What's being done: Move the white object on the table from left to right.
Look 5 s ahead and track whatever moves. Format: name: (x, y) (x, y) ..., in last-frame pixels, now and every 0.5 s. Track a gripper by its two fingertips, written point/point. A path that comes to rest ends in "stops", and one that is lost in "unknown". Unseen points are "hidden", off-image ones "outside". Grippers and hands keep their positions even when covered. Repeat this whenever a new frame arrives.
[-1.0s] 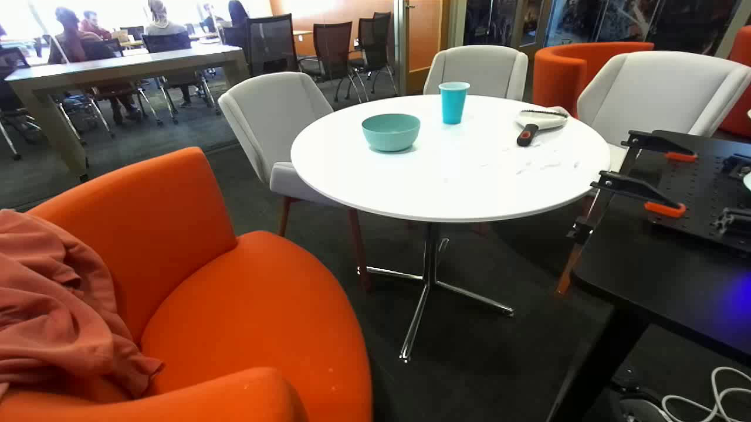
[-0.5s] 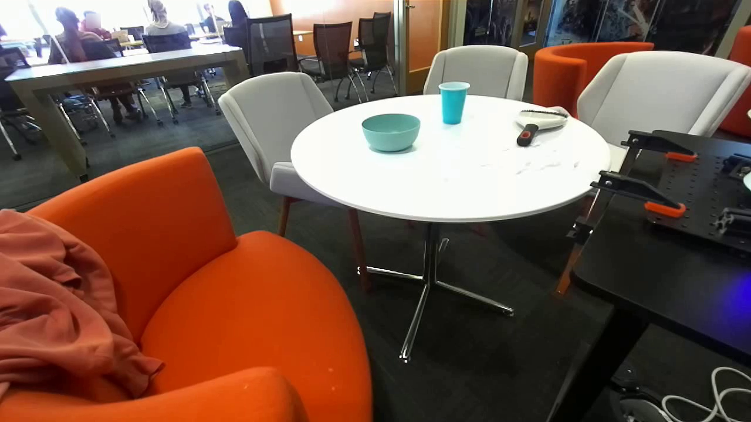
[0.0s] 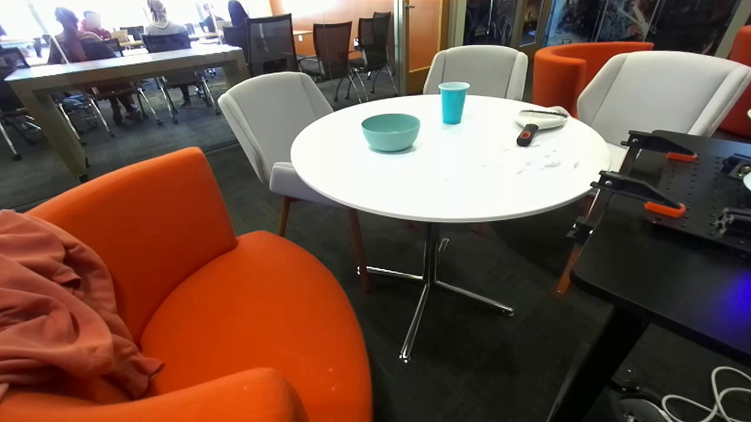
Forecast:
small white crumpled object: (431, 163) (431, 163) (431, 163) (431, 163) (431, 163) (431, 163) (431, 163) (431, 163) (432, 165) (445, 146) (461, 131)
gripper: outside (525, 36)/(492, 37) (509, 36)/(475, 34) (476, 87)/(442, 85) (461, 128)/(428, 131) (459, 138)/(426, 141) (454, 148)/(422, 151) (447, 161)/(428, 163) (438, 166)/(434, 166) (444, 143)/(440, 143) (469, 120)/(466, 120)

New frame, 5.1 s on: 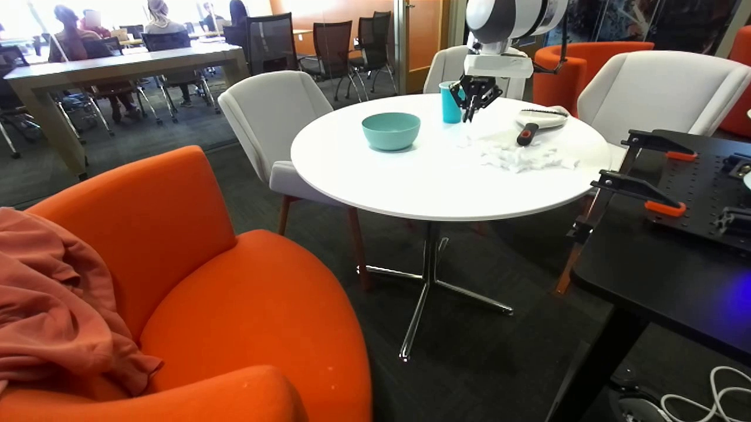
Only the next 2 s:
small white crumpled object: (465, 128) (490, 107) (503, 98) (498, 106) (496, 110)
gripper: (469, 121)/(466, 121) (495, 95)/(492, 94) (517, 87)/(515, 86) (505, 103)/(499, 99) (513, 95)/(496, 85)

